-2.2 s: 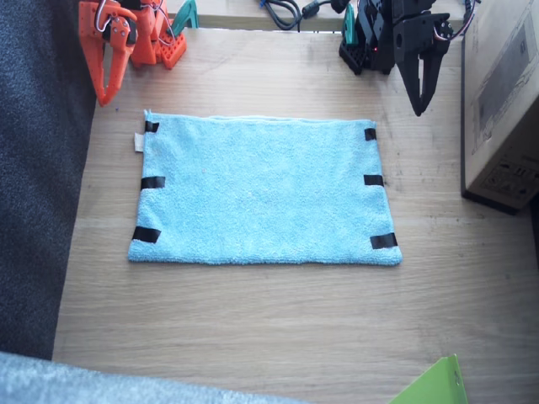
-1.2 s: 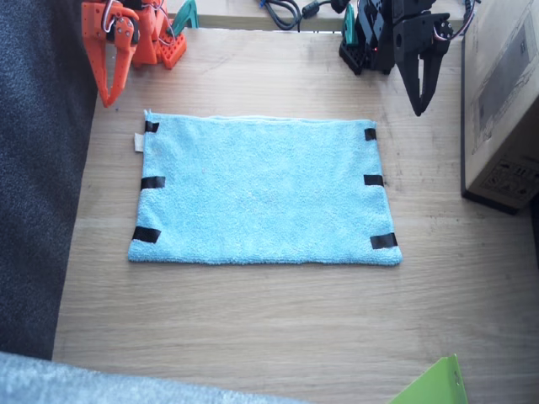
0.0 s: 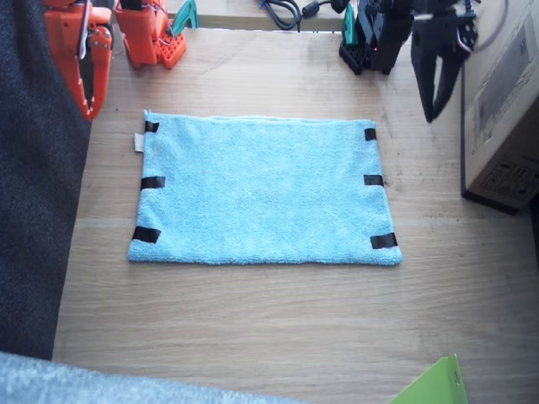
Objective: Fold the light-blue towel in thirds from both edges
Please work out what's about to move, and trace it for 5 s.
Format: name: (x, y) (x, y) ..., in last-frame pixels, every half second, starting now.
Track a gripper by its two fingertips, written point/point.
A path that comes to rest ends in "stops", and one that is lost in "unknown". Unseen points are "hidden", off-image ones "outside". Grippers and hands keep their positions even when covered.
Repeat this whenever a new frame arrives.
left gripper: (87, 120)/(91, 120) (121, 159)/(135, 156) (130, 165)/(146, 160) (133, 164)/(152, 159) (136, 163)/(157, 158) (139, 165)/(158, 159) (141, 164)/(159, 157) (141, 165)/(159, 158) (143, 164)/(156, 159) (146, 160)/(155, 157) (160, 146)/(167, 141)
right gripper: (428, 122)/(431, 121) (407, 156)/(415, 154) (390, 155)/(406, 156) (376, 151)/(396, 153) (371, 155)/(393, 158) (371, 156)/(393, 158) (366, 156)/(388, 161) (367, 158)/(386, 162) (366, 157)/(380, 158) (366, 156)/(374, 154) (366, 156)/(374, 154)

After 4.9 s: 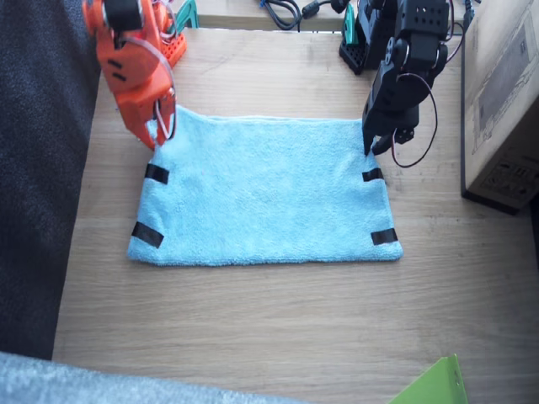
light-blue towel: (265, 190) (279, 189) (294, 190) (298, 189) (300, 188) (301, 186) (292, 188) (275, 188) (268, 187) stops
left gripper: (153, 150)/(161, 146) (191, 139)/(197, 131) (230, 144)/(234, 136) (253, 144)/(261, 130) (238, 144)/(252, 124) (179, 162)/(197, 150) (184, 164)/(201, 152) (184, 161)/(201, 149) (183, 161)/(200, 149) (170, 153)/(184, 143) (132, 133)/(142, 127)
right gripper: (366, 156)/(374, 154) (366, 155)/(374, 154) (366, 155)/(374, 153) (366, 155)/(374, 153) (366, 148)/(374, 146) (366, 130)/(374, 130) (339, 116)/(344, 120) (302, 121)/(307, 126) (281, 123)/(287, 134) (300, 120)/(308, 137) (363, 123)/(369, 131)

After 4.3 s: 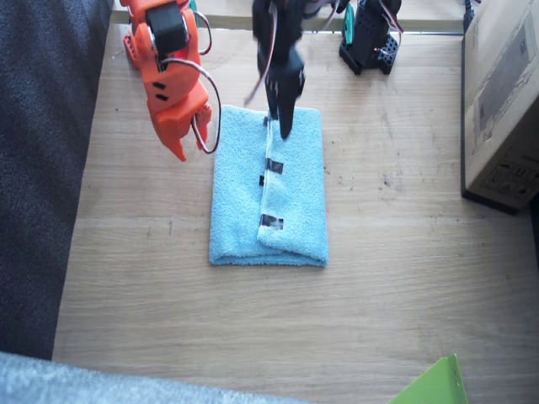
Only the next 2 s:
left gripper: (184, 162)/(200, 150) (147, 141)/(158, 133) (110, 121)/(116, 117) (96, 111)/(101, 108) (99, 107)/(103, 106)
right gripper: (275, 120)/(284, 139) (338, 122)/(345, 133) (402, 124)/(406, 128) (425, 122)/(429, 122) (422, 116)/(426, 115)

